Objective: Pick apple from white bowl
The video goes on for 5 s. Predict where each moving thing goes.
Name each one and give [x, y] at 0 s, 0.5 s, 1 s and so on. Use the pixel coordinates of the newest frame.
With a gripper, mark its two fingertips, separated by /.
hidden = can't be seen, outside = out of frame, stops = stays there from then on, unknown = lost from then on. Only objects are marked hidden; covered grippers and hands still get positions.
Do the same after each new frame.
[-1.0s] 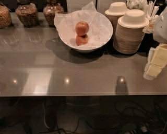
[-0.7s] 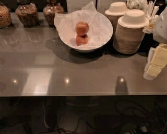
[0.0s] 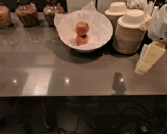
robot gripper: [138, 73]/[140, 27] [121, 65]/[127, 25] [105, 56]/[115, 21] [94, 49]/[108, 17] [89, 46]/[105, 13] [85, 44]/[101, 13] [80, 42]/[96, 13] [76, 40]/[91, 14] [74, 39]/[88, 15] [73, 38]/[85, 18] [74, 35]/[80, 23]

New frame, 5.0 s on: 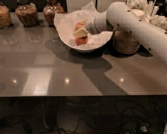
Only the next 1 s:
red apple: [81, 29] [82, 28] [82, 25]
robot gripper: [74, 35]/[80, 23] [74, 34]/[80, 22] [75, 32]/[81, 19]

